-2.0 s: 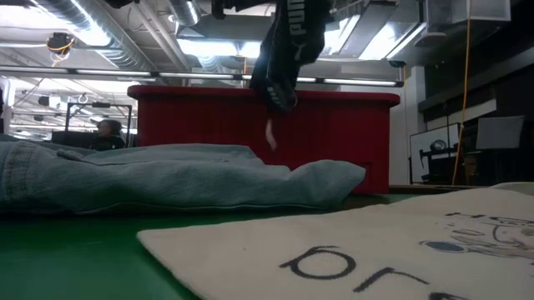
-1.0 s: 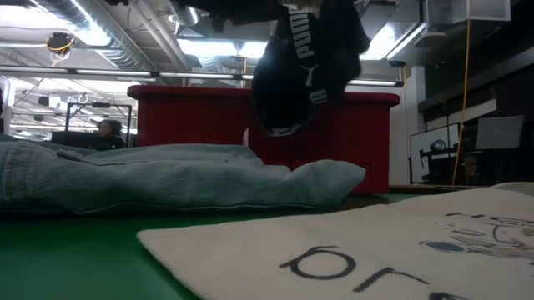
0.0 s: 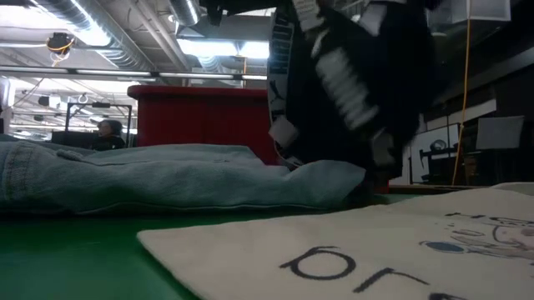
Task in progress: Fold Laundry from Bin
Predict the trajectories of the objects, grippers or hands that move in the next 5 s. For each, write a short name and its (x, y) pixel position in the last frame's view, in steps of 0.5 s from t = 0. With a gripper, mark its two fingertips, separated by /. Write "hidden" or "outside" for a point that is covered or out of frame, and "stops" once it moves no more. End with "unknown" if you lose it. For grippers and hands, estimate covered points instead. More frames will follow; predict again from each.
navy Puma boxer shorts: (350, 90) (350, 103) (349, 117) (371, 125) (363, 148) (355, 160) (353, 160) (353, 160) (353, 160) (362, 149) (347, 93)
left gripper: outside outside outside outside (234, 5)/(230, 10) (191, 62)/(187, 66) (194, 58)/(189, 63) (194, 57)/(190, 62) (195, 57)/(191, 62) (210, 38)/(206, 43) outside
right gripper: outside outside (412, 85)/(418, 88) (418, 88)/(426, 85) (442, 96)/(461, 93) (453, 158)/(467, 157) (435, 142)/(467, 150) (392, 182)/(426, 183) (381, 190)/(401, 190) (398, 137)/(408, 139) outside

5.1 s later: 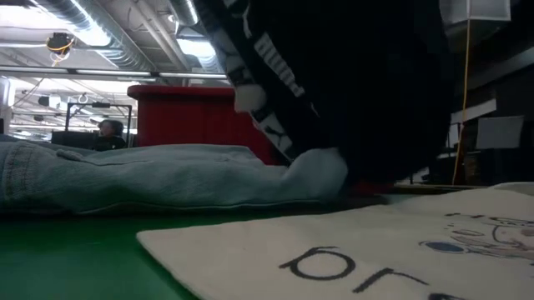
navy Puma boxer shorts: (342, 79) (321, 62) (296, 87) (283, 117) (291, 148) (307, 173) stops
left gripper: outside outside outside (165, 38)/(160, 43) (168, 47)/(162, 52) (179, 62)/(172, 69) (216, 78)/(207, 85) (252, 94)/(242, 100) (271, 105)/(254, 123) (285, 113)/(260, 148) (290, 107)/(269, 143)
right gripper: outside outside outside (400, 35)/(406, 38) (397, 69)/(404, 72) (394, 113)/(401, 116) stops

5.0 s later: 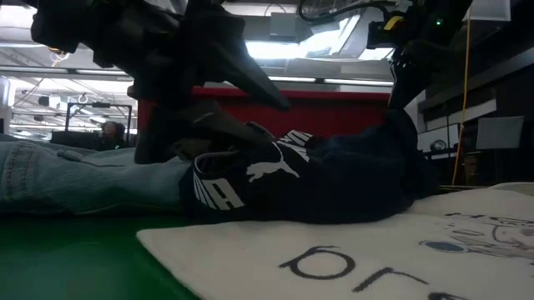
navy Puma boxer shorts: (309, 175) (309, 175) (312, 175) (316, 176) (306, 162) (257, 128) (241, 139) (236, 143) stops
left gripper: (290, 107)/(269, 143) (283, 105)/(262, 145) (291, 119)/(276, 144) (298, 132)/(291, 143) (274, 97)/(269, 102) (183, 17)/(177, 22) (152, 48)/(146, 52) stops
right gripper: (390, 112)/(398, 114) (390, 112)/(398, 114) (389, 111)/(397, 113) (388, 110)/(395, 113) (387, 105)/(394, 108) (366, 82)/(372, 85) (353, 77)/(358, 80) (358, 68)/(361, 80) (349, 60)/(353, 81) (332, 106)/(345, 119) (326, 128)/(341, 135)

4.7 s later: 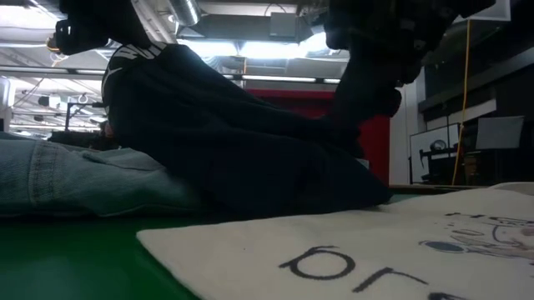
navy Puma boxer shorts: (236, 143) (236, 143) (236, 143) (236, 143) (255, 118) (283, 87) (298, 67) (286, 75) (287, 102) (288, 130) (288, 157)
left gripper: (153, 47)/(147, 51) (153, 47)/(147, 51) (153, 47)/(147, 51) (153, 47)/(147, 51) outside outside outside outside (57, 21)/(50, 27) (88, 59)/(79, 64) (128, 107)/(116, 110)
right gripper: (325, 125)/(342, 133) (327, 129)/(340, 136) (336, 132)/(347, 137) (345, 135)/(353, 138) (357, 56)/(364, 59) outside outside outside (442, 40)/(451, 44) (469, 75)/(477, 79) (502, 119)/(509, 124)

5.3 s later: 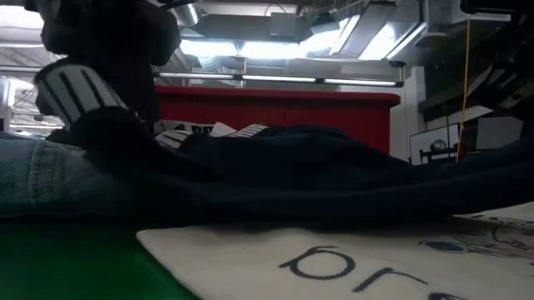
navy Puma boxer shorts: (288, 173) (283, 173) (278, 169) (271, 147) (262, 161) (255, 202) (255, 203) (255, 204) (257, 206) (258, 208) (272, 142)
left gripper: (152, 136)/(138, 137) (162, 131)/(151, 133) (169, 127)/(162, 130) outside outside outside outside outside outside outside outside
right gripper: (522, 146)/(529, 150) (522, 146)/(529, 150) (522, 146)/(529, 150) outside outside (490, 119)/(510, 124) (489, 154)/(513, 161) (508, 173)/(526, 198) (494, 182)/(513, 198) (480, 191)/(500, 198) outside

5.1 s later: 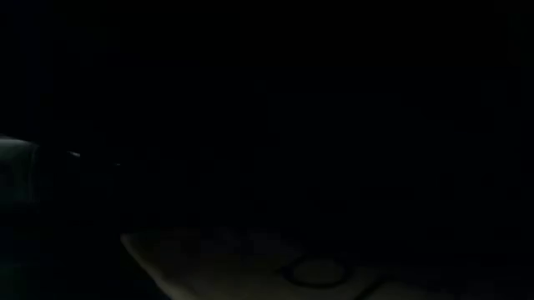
navy Puma boxer shorts: (275, 125) (271, 129) (267, 217) stops
left gripper: outside outside outside outside (179, 97)/(167, 103) (226, 79)/(218, 95) (215, 103)/(207, 112) (219, 110)/(209, 118) (223, 115)/(212, 123) (223, 117)/(214, 123) (224, 118)/(216, 123)
right gripper: outside outside outside outside (346, 50)/(379, 77) (309, 93)/(325, 94) (309, 102)/(318, 108) (312, 117)/(322, 125) (314, 129)/(325, 138) stops

